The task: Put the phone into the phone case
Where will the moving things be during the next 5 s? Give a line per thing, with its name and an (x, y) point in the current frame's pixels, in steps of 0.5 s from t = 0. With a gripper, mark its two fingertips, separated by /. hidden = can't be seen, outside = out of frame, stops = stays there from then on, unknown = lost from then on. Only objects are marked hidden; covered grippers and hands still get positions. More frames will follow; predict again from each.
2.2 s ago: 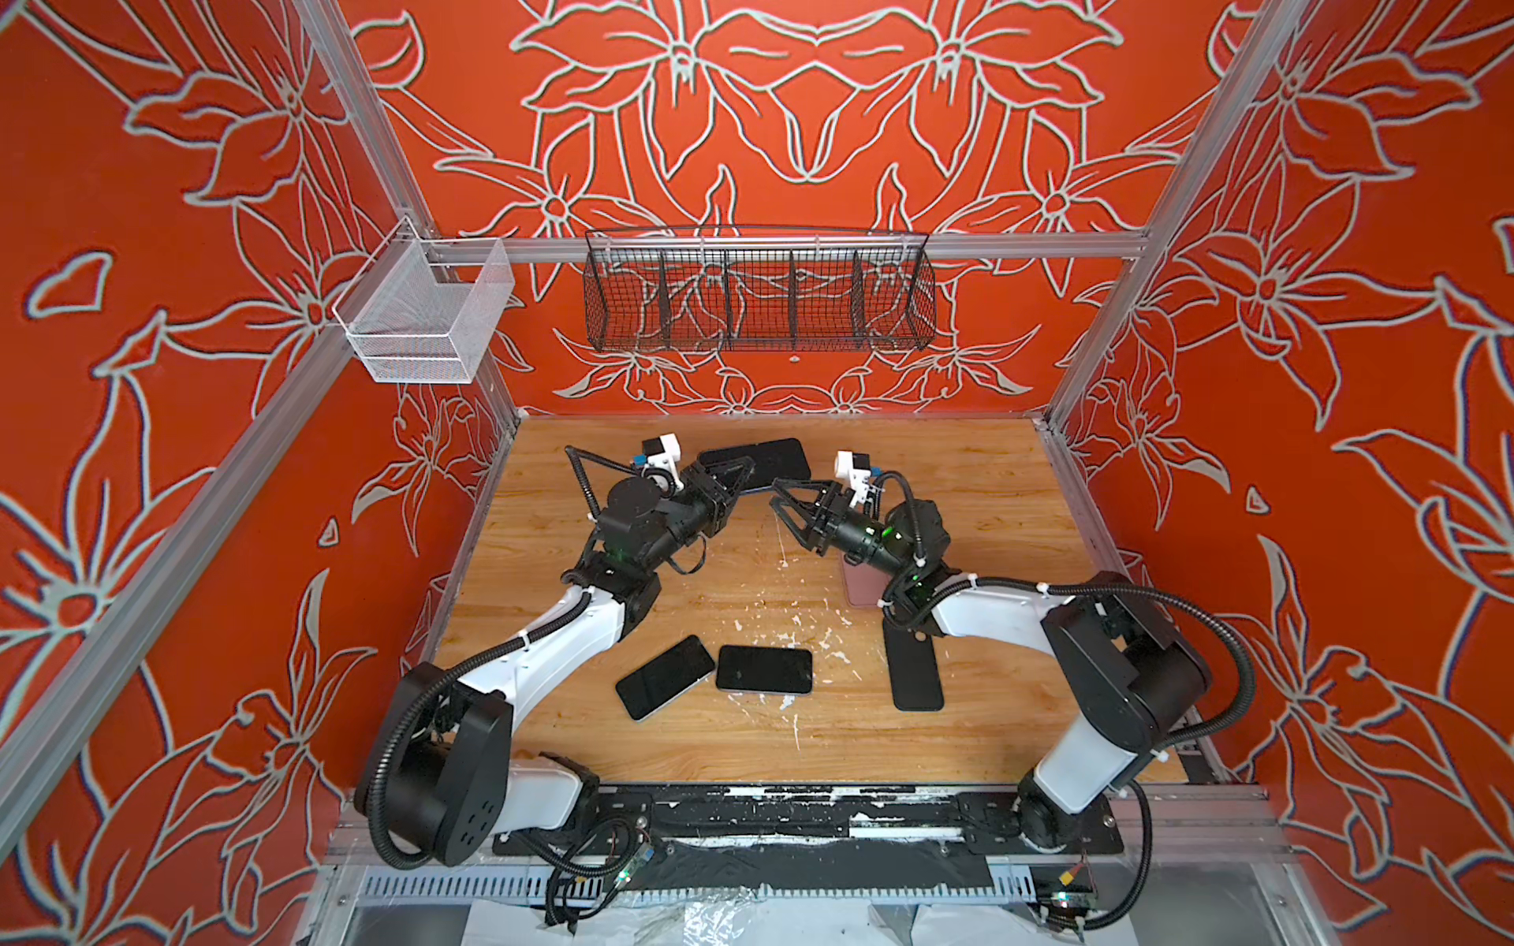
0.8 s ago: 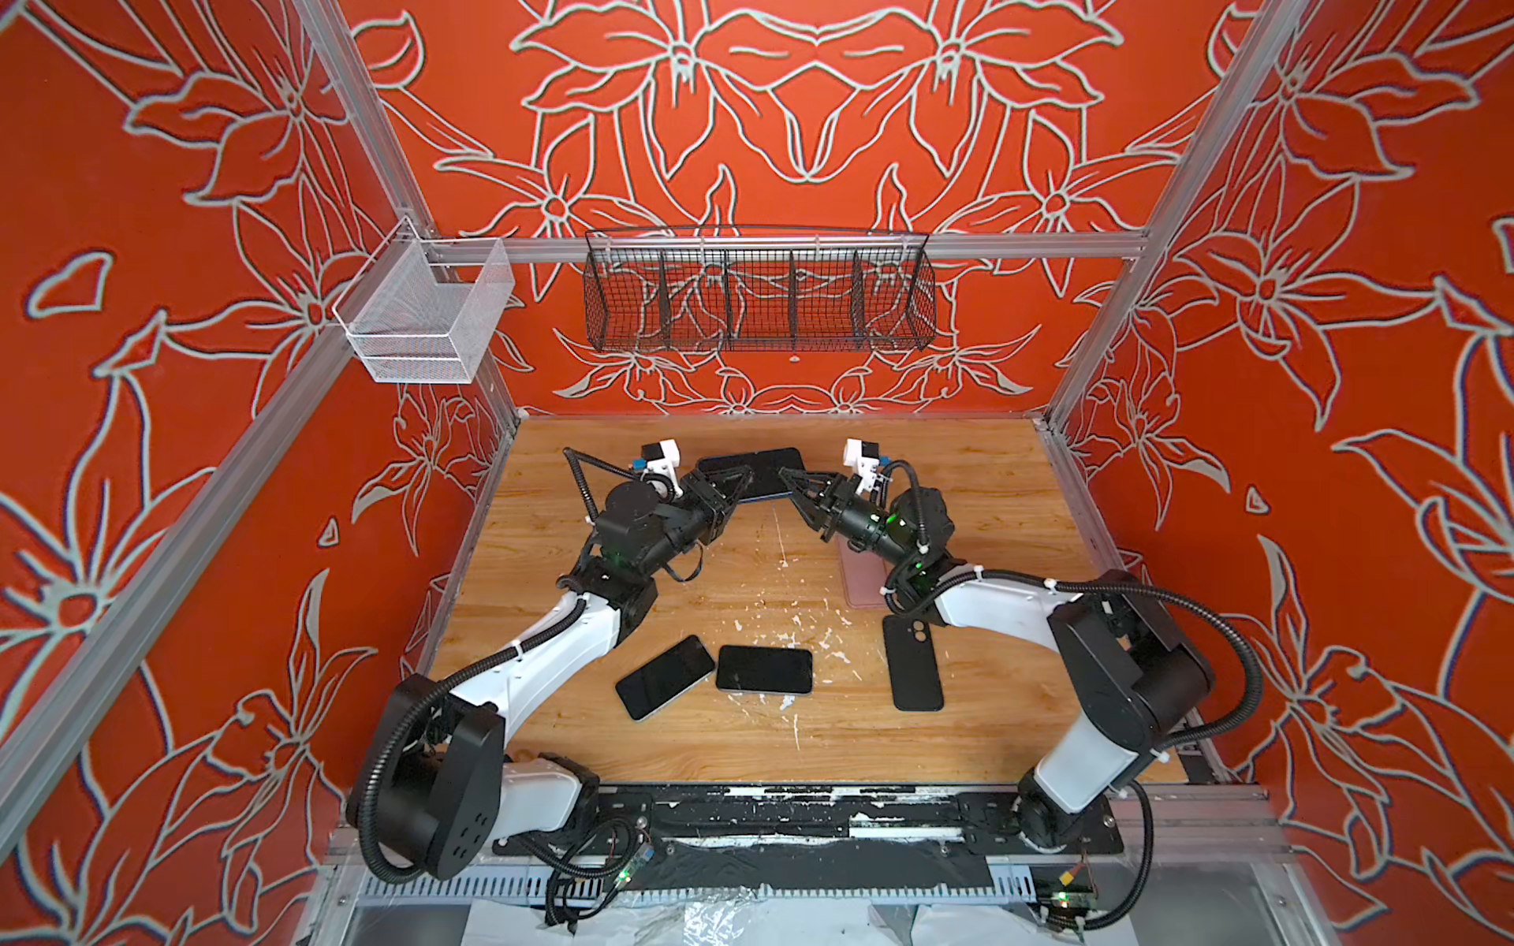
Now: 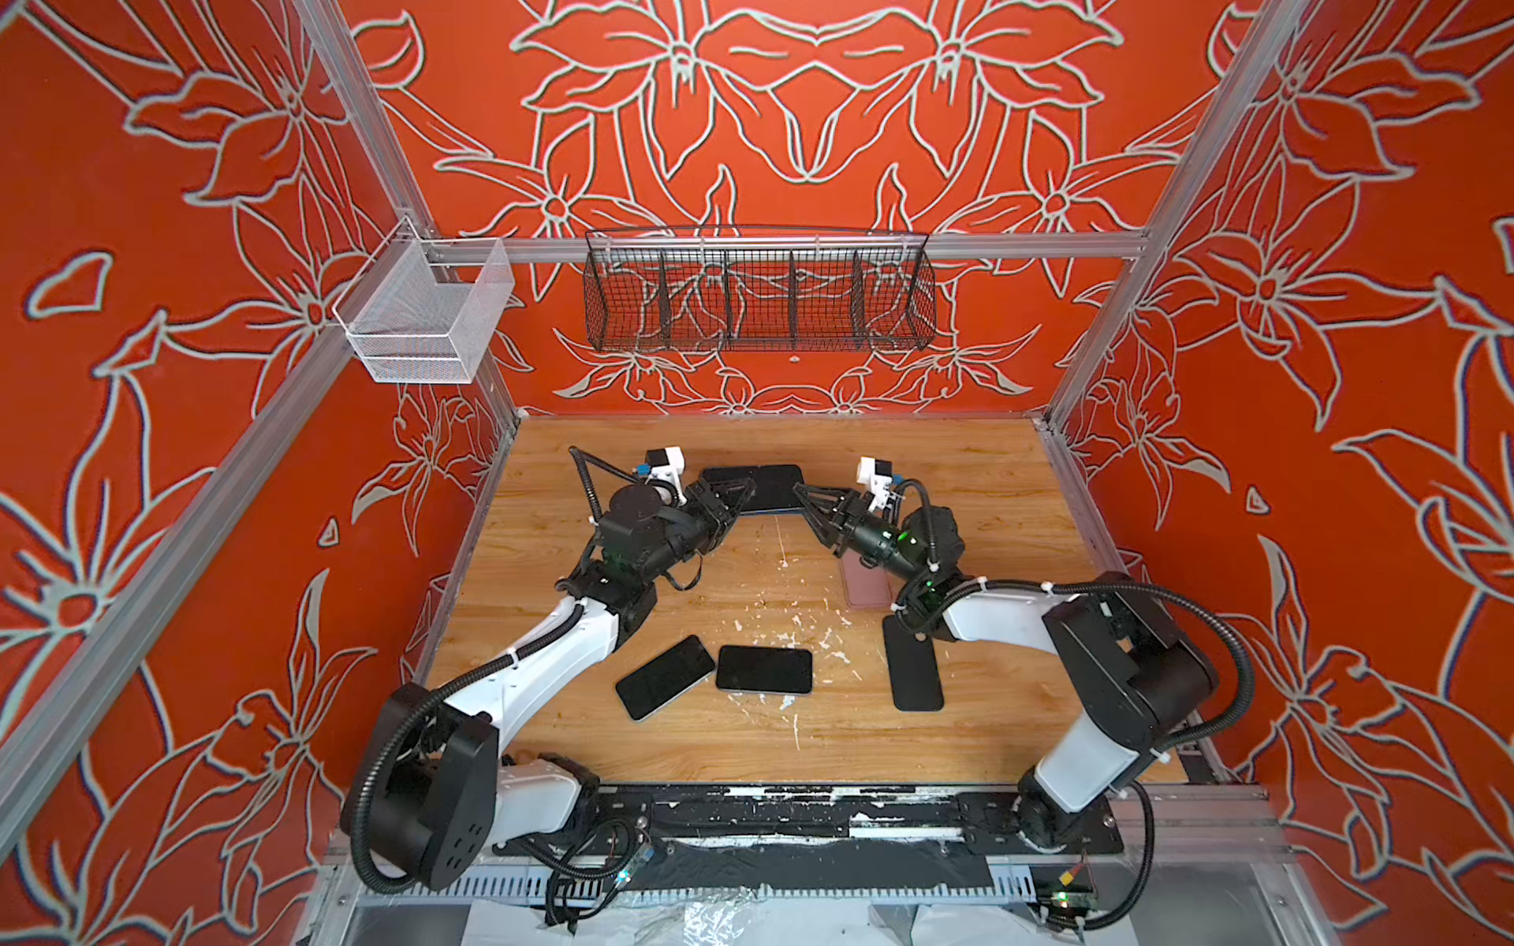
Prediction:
phone in dark case: (752, 487) (750, 482) (762, 487) (797, 497) (815, 500) (818, 499) (818, 493) (806, 477) stops
left gripper: (752, 485)/(748, 497) (750, 480)/(745, 492) (766, 477)/(763, 489) (797, 486)/(795, 497) (812, 490)/(810, 499) (816, 487)/(814, 497) (818, 475)/(815, 484) stops
right gripper: (795, 485)/(800, 504) (805, 482)/(803, 499) (844, 473)/(840, 488) (862, 493)/(861, 506) (857, 499)/(858, 511) (852, 492)/(854, 504) (853, 487)/(854, 499) (843, 477)/(845, 490) (838, 475)/(841, 489) (839, 477)/(842, 491) (835, 490)/(838, 503)

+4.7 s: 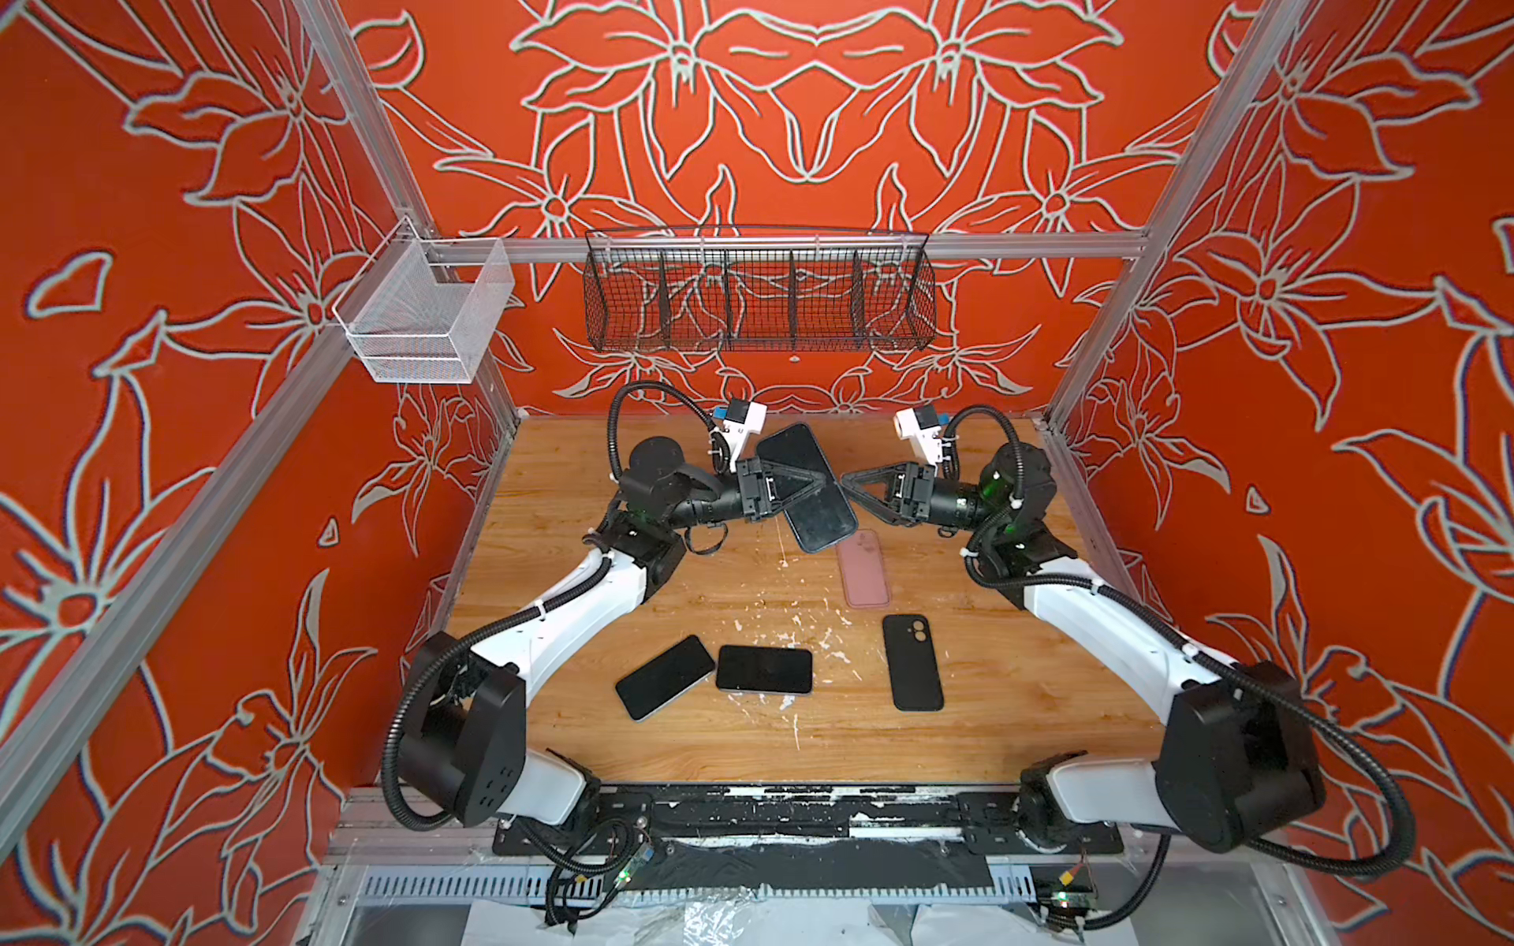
phone in dark case: (807, 485) (800, 477) (796, 472) (791, 468) (786, 464) (781, 462) (777, 463) (769, 465) (765, 476) (760, 476) (751, 470)
left gripper: (826, 478)/(823, 487) (819, 468)/(817, 479) (815, 463)/(812, 474) (808, 457)/(806, 469) (801, 452)/(799, 464) (796, 450)/(794, 462) (793, 451)/(791, 463) (784, 453)/(782, 465) (772, 468)/(770, 480) (751, 474)/(753, 485) (735, 470)/(739, 480)
right gripper: (840, 478)/(842, 492) (833, 495)/(836, 508) (828, 503)/(830, 515) (814, 501)/(815, 513) (801, 498)/(801, 510) (790, 498)/(791, 510) (785, 501)/(787, 512) (781, 498)/(785, 511) (784, 504)/(789, 518) stops

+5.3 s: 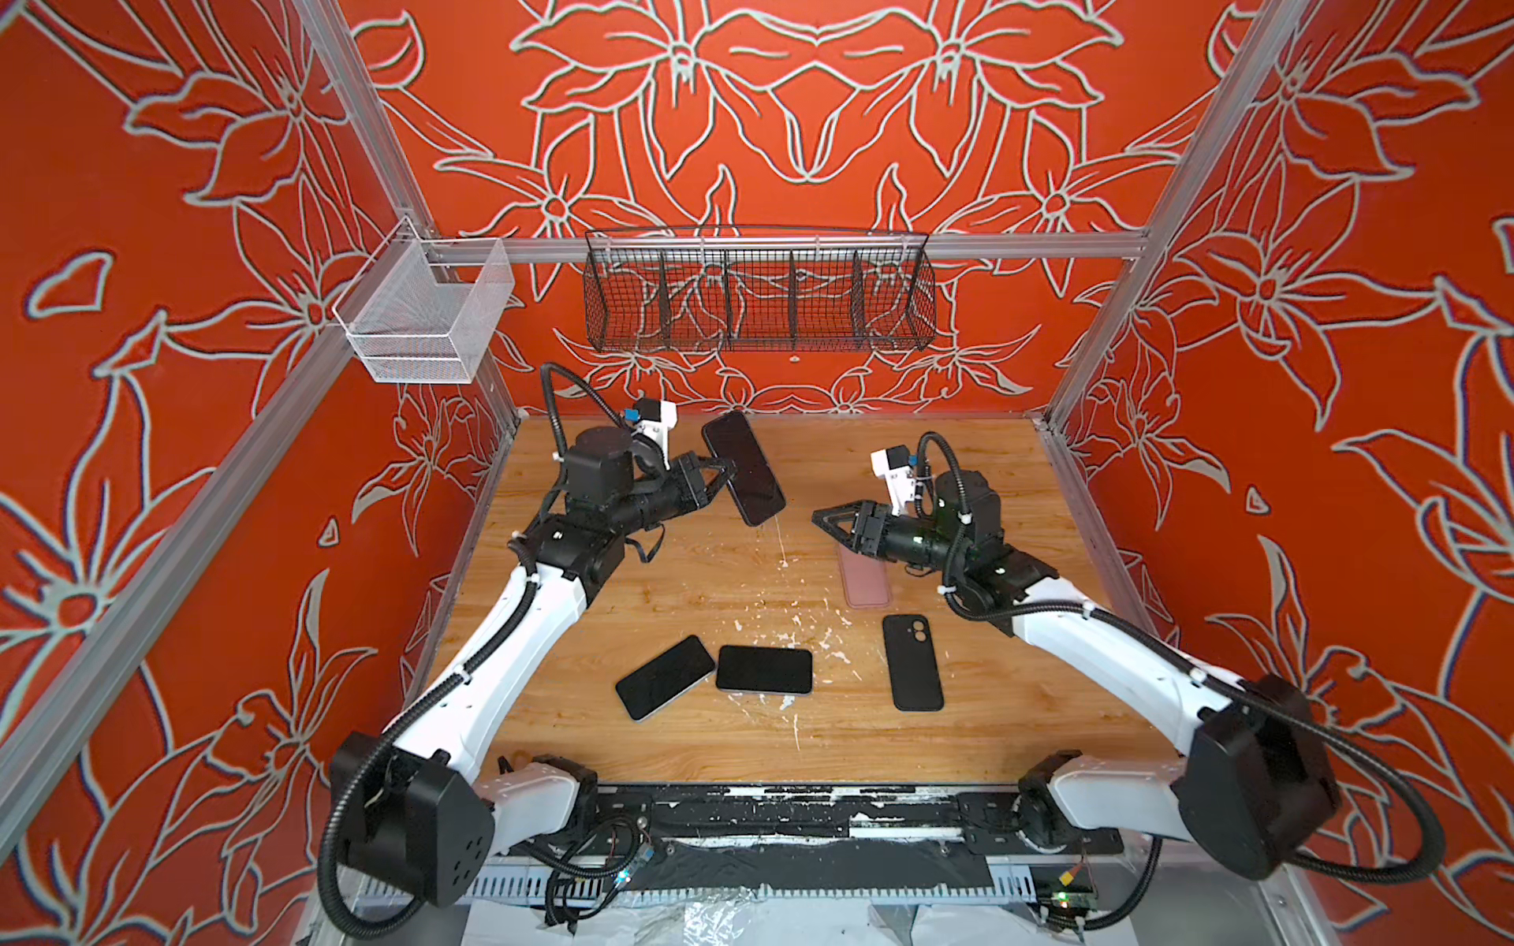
phone in dark case: (743, 466) (733, 549) (719, 558) (708, 562) stops
left gripper: (733, 461)/(733, 473) (724, 525)/(717, 537) (717, 534)/(707, 544) (699, 540)/(680, 549) (686, 531)/(671, 549) (674, 518)/(667, 546) (662, 534)/(658, 572) (669, 539)/(665, 582) (705, 593)/(697, 622) (731, 643)/(725, 662) (745, 666)/(741, 684)
right gripper: (814, 513)/(816, 525) (845, 551)/(847, 563) (830, 579)/(835, 591) (820, 582)/(825, 591) (787, 571)/(791, 582) (748, 558)/(750, 570) (726, 544)/(729, 565) (717, 537)/(719, 558) (767, 561)/(768, 578) (804, 609)/(807, 623) (816, 650)/(819, 665)

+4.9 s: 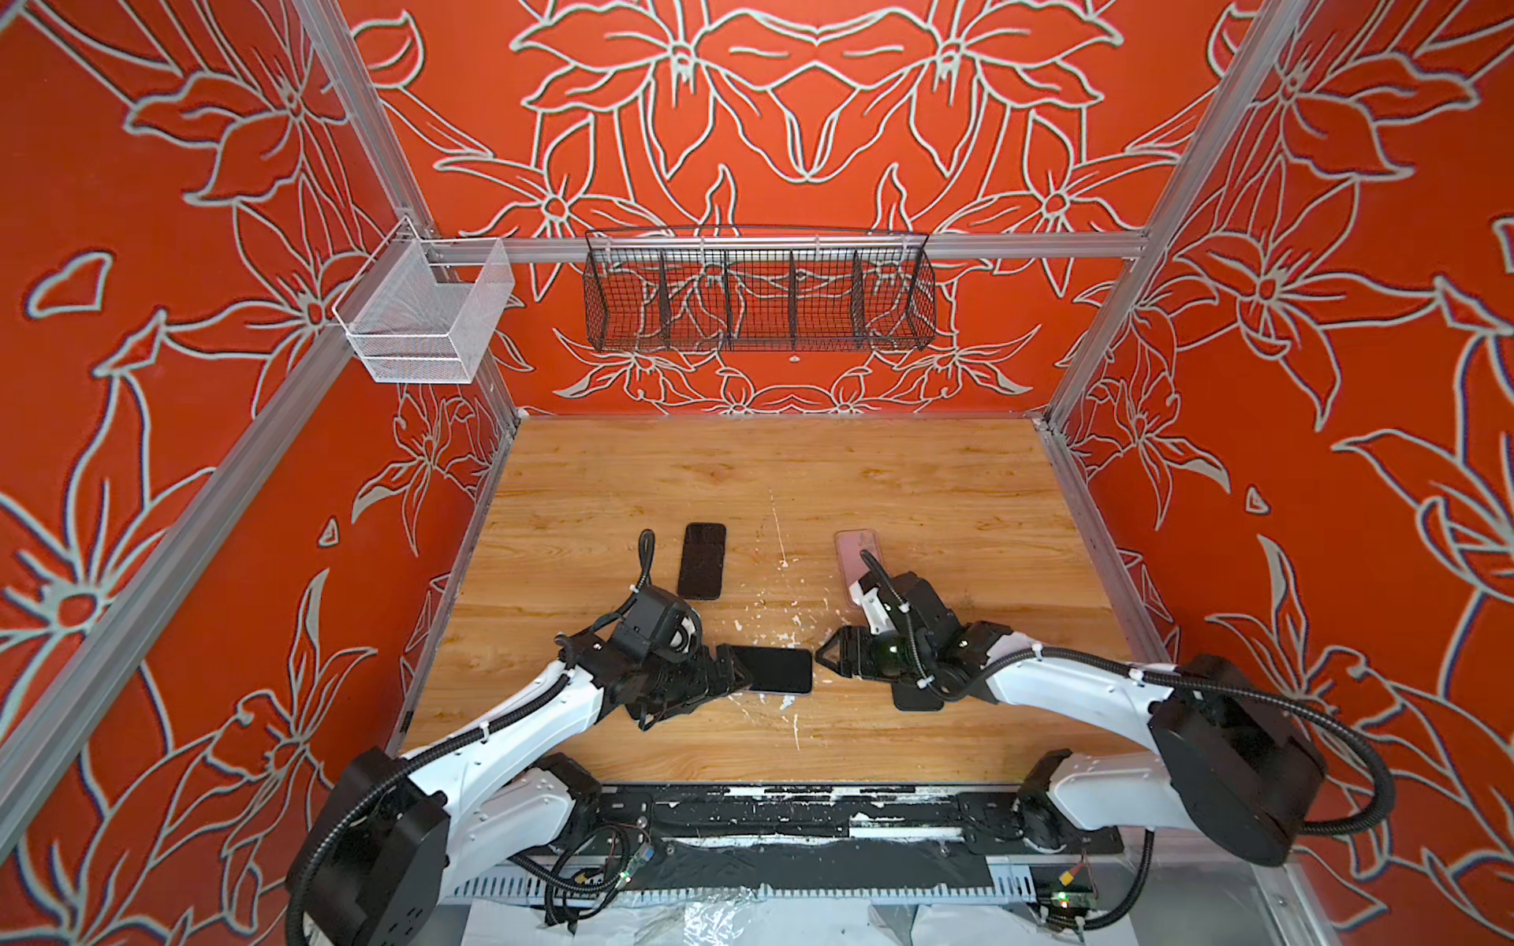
black phone with pink edge: (764, 669) (765, 669) (770, 665) (775, 662) (778, 660) (778, 660) (788, 655) (818, 639) (832, 636) (822, 642) (826, 608)
left gripper: (743, 669)/(738, 686) (750, 656)/(749, 680) (755, 646)/(755, 674) (759, 636)/(762, 669) (762, 629)/(766, 665) (762, 629)/(766, 665) (763, 617)/(767, 648) (768, 580)/(768, 600) (778, 558)/(774, 570) (793, 571)/(789, 583) (797, 578)/(793, 590)
right gripper: (818, 650)/(821, 665) (809, 648)/(813, 664) (806, 644)/(810, 661) (804, 641)/(807, 657) (801, 639)/(804, 655) (802, 639)/(806, 655) (815, 635)/(817, 651) (840, 624)/(842, 638) (852, 619)/(856, 631) (845, 614)/(852, 627) (851, 584)/(857, 595)

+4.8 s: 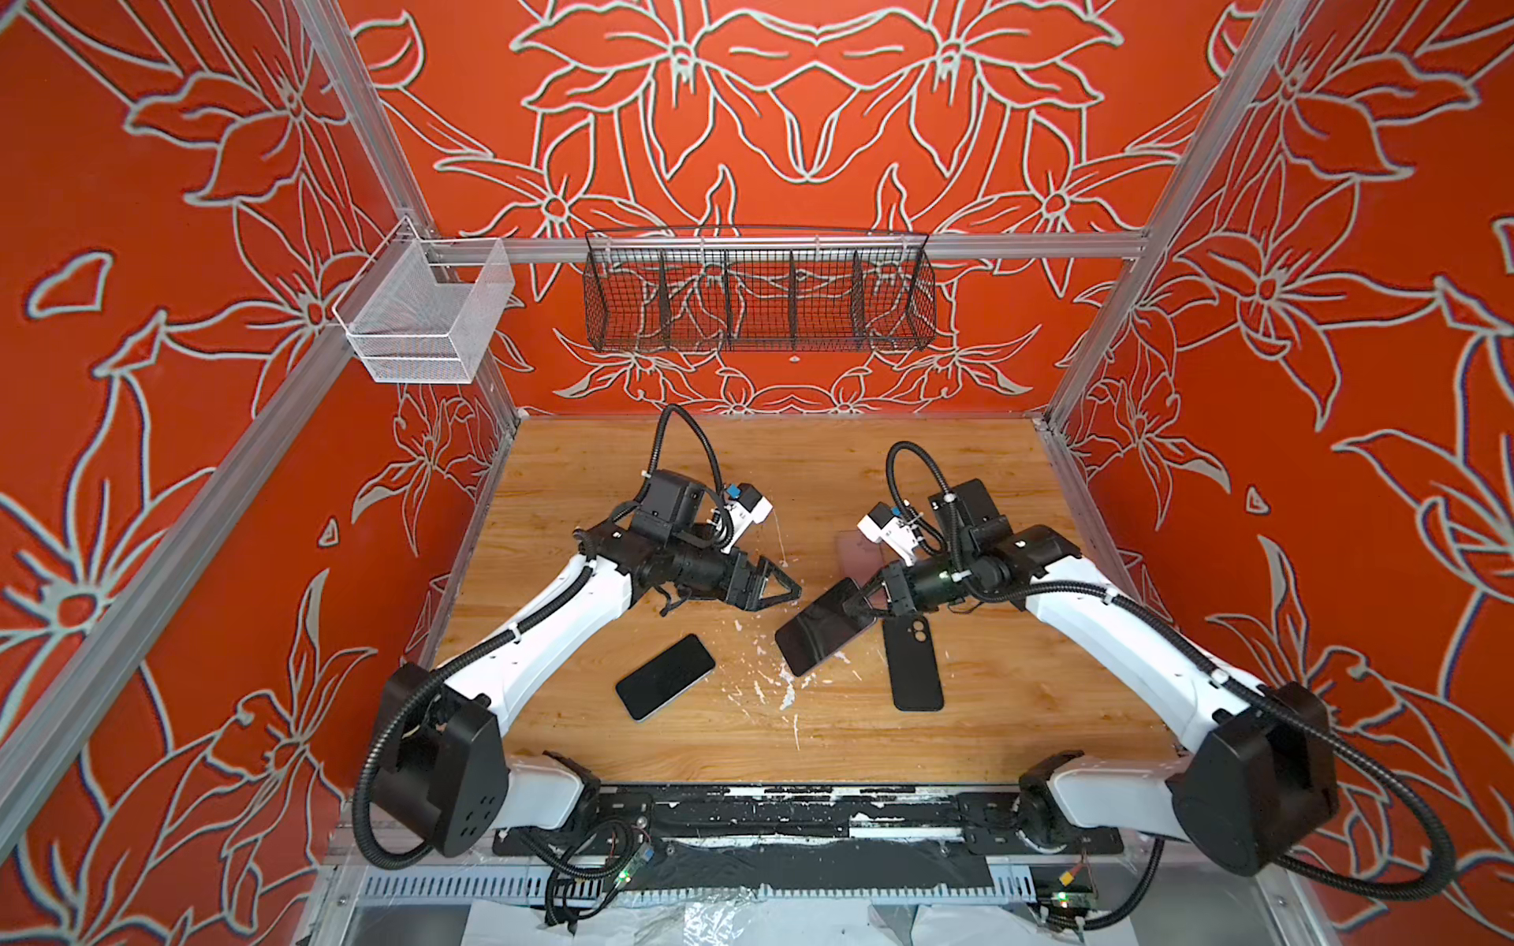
black phone with pink edge: (823, 627) (831, 571) (831, 558) (829, 548) (828, 539) (834, 541) (829, 566) (830, 565) (828, 561) (843, 543) (861, 520)
left gripper: (800, 587)/(795, 598) (792, 560)/(789, 572) (800, 540)/(798, 551) (811, 531)/(809, 541) (814, 528)/(811, 537) (823, 526)/(819, 537) (821, 549)/(817, 559) (821, 546)/(818, 557) (821, 542)/(818, 552) (806, 528)/(803, 539) (788, 511)/(783, 525)
right gripper: (847, 598)/(854, 610) (860, 555)/(863, 565) (862, 544)/(864, 553) (861, 532)/(863, 541) (863, 524)/(865, 533) (865, 525)/(870, 536) (866, 534)/(871, 546) (852, 542)/(856, 553) (844, 540)/(848, 549) (859, 526)/(863, 535) (880, 508)/(882, 518)

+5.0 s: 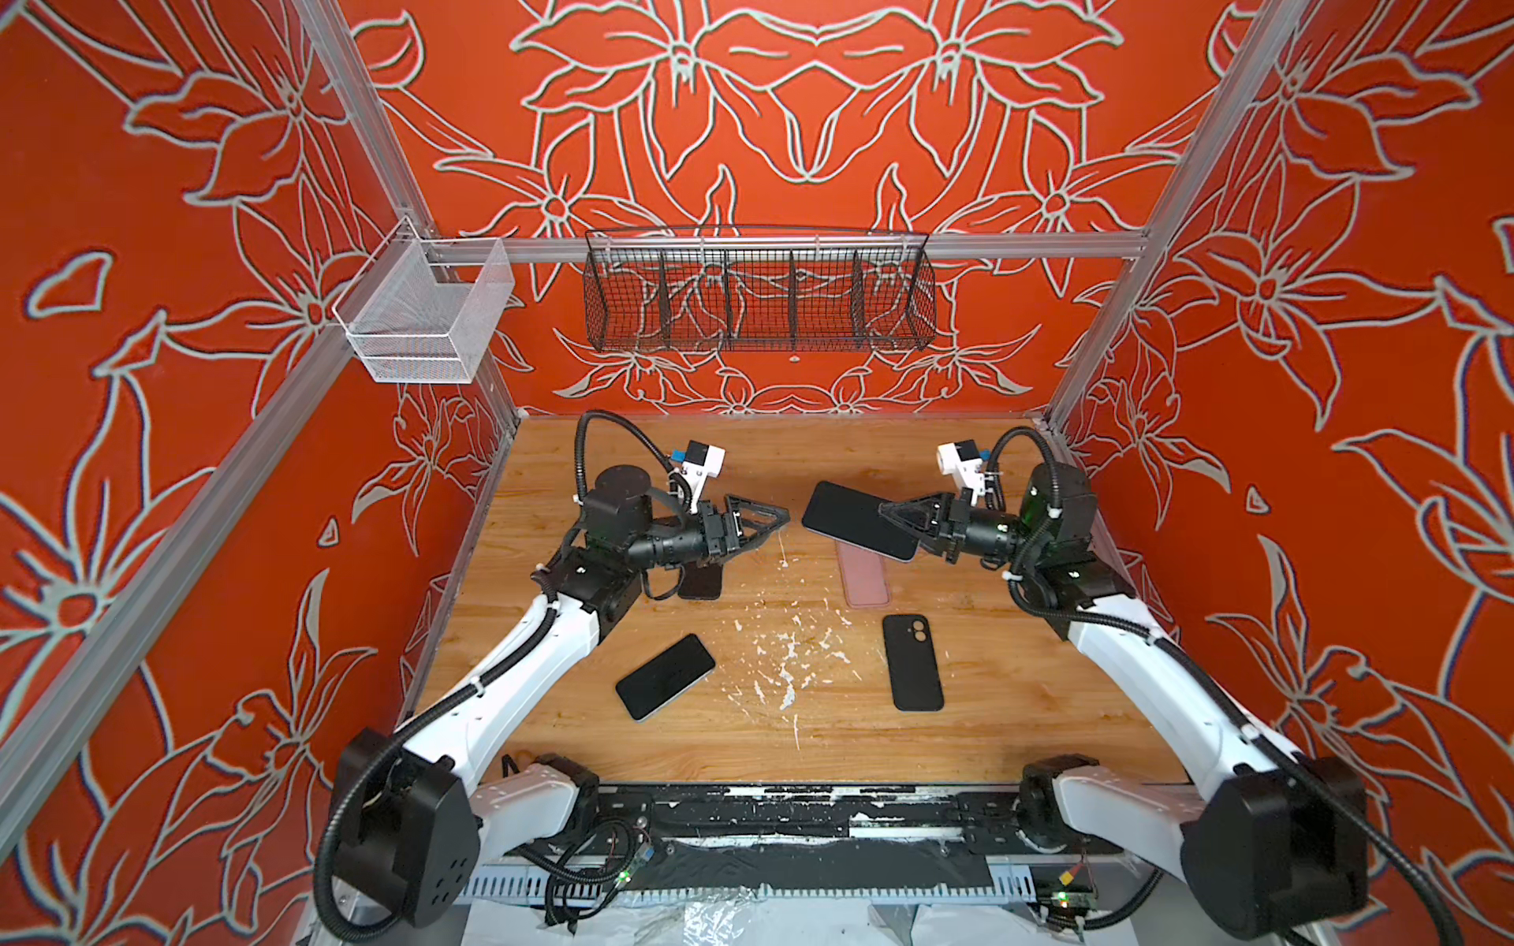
black phone with pink edge: (861, 520) (897, 542) (932, 564) (960, 580) (960, 574) (963, 568) (963, 566) (963, 561) (958, 565) (954, 574) (951, 579)
pink phone case: (863, 568) (863, 568) (863, 568) (863, 568) (863, 568) (863, 568) (857, 569) (830, 558) (804, 582) (803, 594) (802, 601)
left gripper: (788, 511)/(783, 525) (813, 521)/(804, 532) (838, 531)/(825, 539) (859, 544)/(841, 549) (861, 570)/(836, 572) (859, 570)/(833, 575) (860, 570)/(834, 575) (835, 553)/(809, 561) (821, 568)/(797, 579) (821, 572)/(794, 584) (809, 551)/(783, 568)
right gripper: (880, 508)/(882, 518) (916, 529)/(920, 540) (953, 549)/(957, 562) (982, 564)/(987, 578) (982, 557)/(987, 571) (982, 554)/(987, 568) (983, 553)/(988, 568) (982, 551)/(987, 565) (975, 556)/(979, 570) (970, 563)/(975, 577) (968, 568)/(972, 582)

